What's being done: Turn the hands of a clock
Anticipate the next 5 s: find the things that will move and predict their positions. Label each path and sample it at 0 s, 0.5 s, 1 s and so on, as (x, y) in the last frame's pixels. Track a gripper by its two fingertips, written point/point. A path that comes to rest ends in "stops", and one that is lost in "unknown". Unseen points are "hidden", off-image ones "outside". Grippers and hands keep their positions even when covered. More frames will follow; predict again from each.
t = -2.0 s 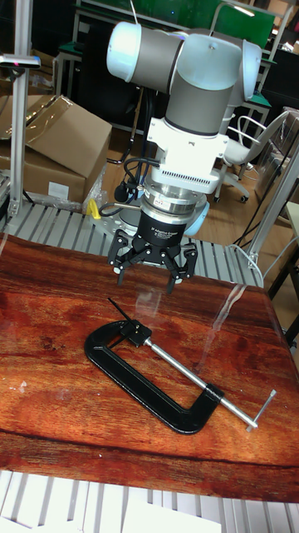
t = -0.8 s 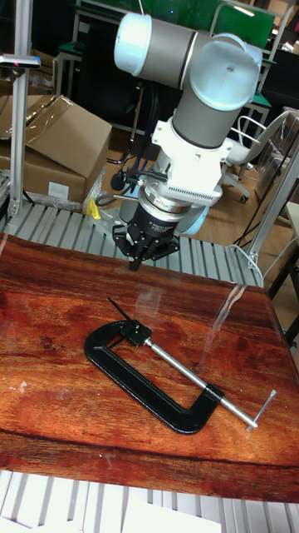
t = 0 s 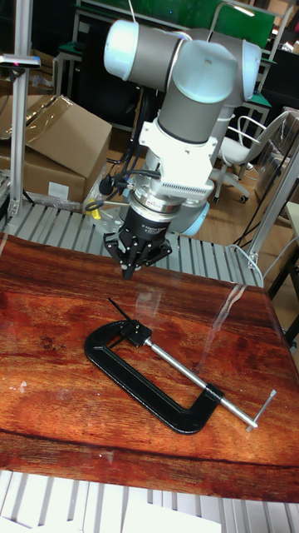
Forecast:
gripper: (125, 279)/(128, 280) (126, 282)/(129, 283) (126, 283)/(129, 284) (124, 284)/(127, 285) (119, 288)/(122, 288) (114, 291)/(118, 291) (111, 289)/(114, 290) (107, 288)/(110, 288) (101, 297)/(105, 296) (95, 308)/(99, 307) (104, 308)/(107, 307)

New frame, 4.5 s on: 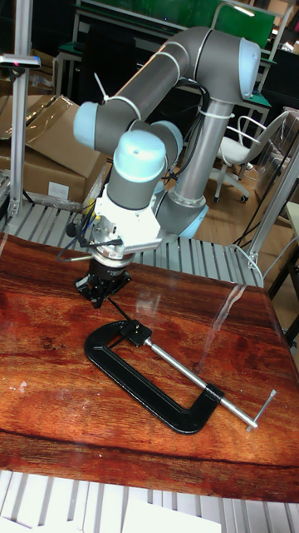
long black clock hand: (123, 313) (125, 312) (126, 312) (131, 311) (136, 310) (141, 311) (147, 314) (151, 315) stops
gripper: (95, 308)/(99, 307) (104, 308)/(107, 307) (112, 308)/(116, 308) (121, 307)/(124, 307) (129, 305)/(132, 305) (134, 308)/(138, 308) (140, 312)/(143, 312) (142, 313)/(146, 313) (140, 310)/(143, 310) (137, 306)/(140, 307) (132, 305)/(136, 306)

